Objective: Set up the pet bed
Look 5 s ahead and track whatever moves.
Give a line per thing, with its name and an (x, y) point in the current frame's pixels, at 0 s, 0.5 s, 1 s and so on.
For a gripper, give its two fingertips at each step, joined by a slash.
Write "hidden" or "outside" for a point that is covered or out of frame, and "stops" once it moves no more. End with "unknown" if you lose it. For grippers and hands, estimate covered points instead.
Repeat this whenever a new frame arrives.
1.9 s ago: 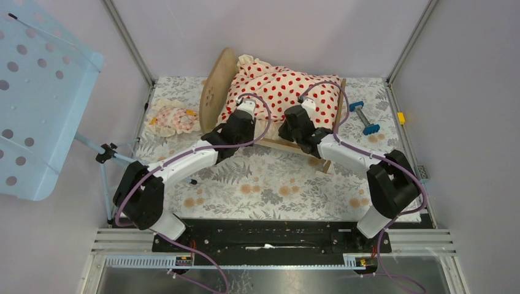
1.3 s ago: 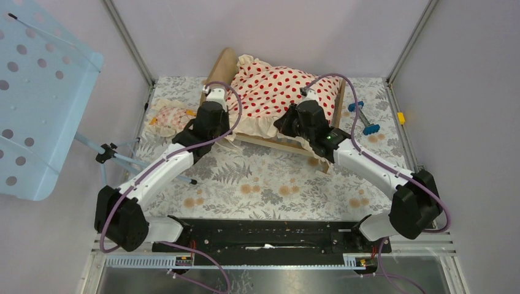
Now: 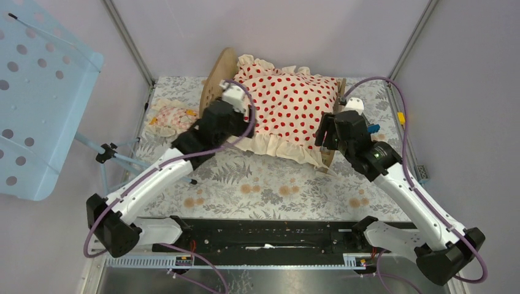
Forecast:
robot's left gripper: (238, 116)/(256, 121) (295, 132)/(313, 148) (307, 134)/(325, 150) (312, 140)/(323, 150) (307, 132)/(308, 132) (306, 119)/(306, 120) stops
robot's right gripper: (316, 133)/(333, 135) (340, 150)/(356, 155) (356, 155)/(373, 161) (353, 156)/(371, 163) (350, 158)/(367, 164) (332, 153)/(345, 154) (311, 148)/(320, 147) (312, 141)/(319, 141) (310, 142)/(316, 141) (308, 140)/(318, 140) (313, 140)/(314, 140)

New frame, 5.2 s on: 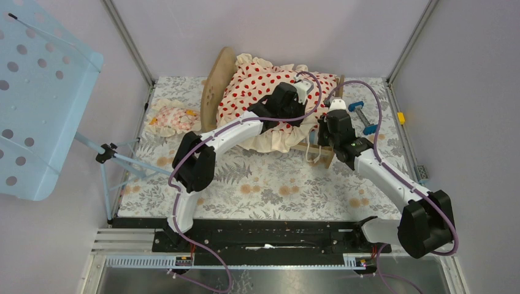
robot's left gripper: (304, 118)/(304, 118) (305, 119)/(306, 120) (308, 124)/(309, 125) (309, 127)/(310, 128) (311, 127)/(311, 127) (314, 129)/(314, 129) (314, 129)/(314, 129) (314, 129)/(315, 129) (317, 132)/(318, 132) (326, 133)/(331, 137) (309, 127)/(320, 138)
robot's right gripper: (320, 134)/(321, 134) (332, 126)/(333, 126) (335, 118)/(340, 118) (326, 116)/(336, 116) (333, 115)/(343, 116) (326, 117)/(336, 118) (329, 119)/(336, 119) (332, 129)/(343, 129) (335, 136)/(348, 136) (338, 132)/(356, 136) (338, 144)/(355, 149)

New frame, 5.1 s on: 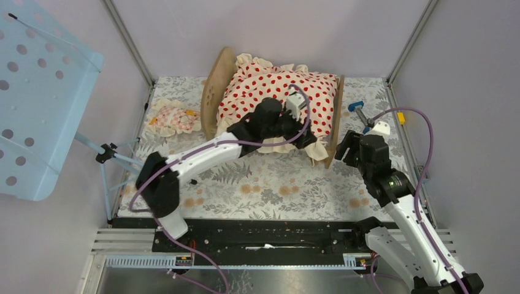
red polka-dot ruffled cushion: (277, 106) (277, 106) (277, 106) (277, 106) (281, 105) (284, 103) (285, 103) stops
wooden pet bed frame: (273, 109) (273, 109) (273, 109) (273, 109) (278, 108) (281, 106) (283, 105) stops
robot's left gripper: (305, 128)/(316, 139) (288, 141)/(295, 156) (290, 133)/(291, 146) (292, 143)/(292, 146) (298, 143)/(298, 146) (304, 139)/(304, 142) (307, 136)/(308, 139) (310, 134)/(310, 137) stops
robot's right gripper: (338, 146)/(355, 151) (338, 152)/(355, 156) (340, 152)/(357, 156) (338, 155)/(355, 158) (338, 162)/(354, 167) (336, 172)/(341, 176) (335, 157)/(340, 162) (334, 146)/(341, 154) (335, 142)/(340, 150) (338, 148)/(338, 148) (339, 155)/(339, 155)

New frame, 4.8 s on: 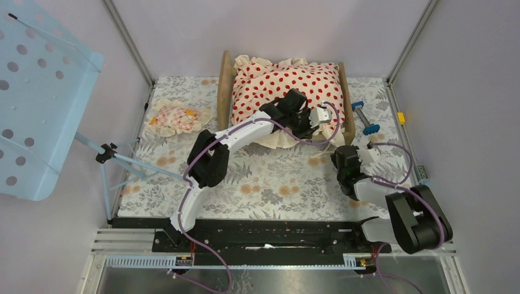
robot's left gripper: (311, 134)/(311, 136) (310, 134)/(311, 137) (310, 134)/(311, 137) (310, 133)/(311, 137) (303, 132)/(307, 144) (299, 132)/(304, 144) (284, 143)/(289, 155) (275, 142)/(281, 154) (272, 143)/(279, 156) stops
robot's right gripper: (338, 150)/(338, 150) (338, 168)/(338, 168) (346, 169)/(350, 177) (350, 159)/(357, 167) (329, 156)/(340, 163) (325, 151)/(335, 158) (332, 154)/(332, 154) (347, 160)/(347, 160) (346, 161)/(356, 168) (347, 154)/(358, 159) (340, 149)/(351, 152)

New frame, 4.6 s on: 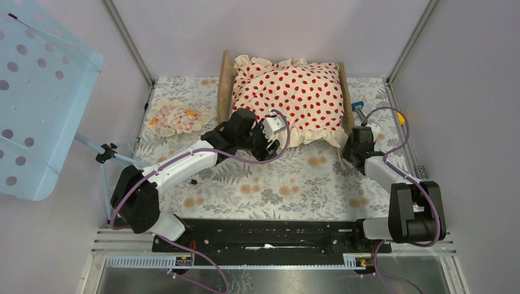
robot's right gripper: (346, 153)/(356, 157) (338, 151)/(351, 156) (340, 158)/(354, 165) (339, 155)/(356, 161) (337, 155)/(351, 160) (339, 156)/(343, 158) (337, 155)/(343, 158) (339, 161)/(347, 167) (336, 159)/(345, 165) stops

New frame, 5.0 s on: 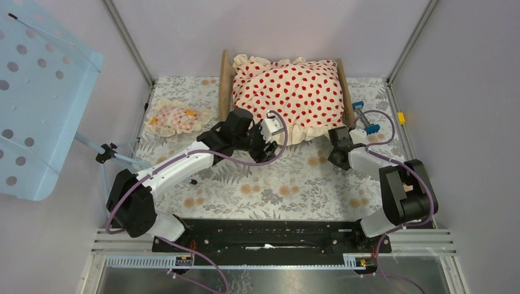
robot's left gripper: (270, 144)/(276, 157) (269, 145)/(275, 157) (269, 145)/(275, 158) (268, 146)/(274, 158) (268, 146)/(274, 158) (268, 146)/(274, 158) (268, 145)/(274, 158) (260, 132)/(277, 148) (277, 132)/(293, 128) (290, 135)/(301, 123) (298, 133)/(307, 121)
robot's right gripper: (335, 161)/(342, 164) (337, 161)/(343, 163) (341, 163)/(341, 163) (340, 175)/(340, 175) (344, 180)/(344, 180) (341, 185)/(343, 186) (341, 180)/(348, 185) (342, 152)/(354, 159) (339, 153)/(358, 162) stops

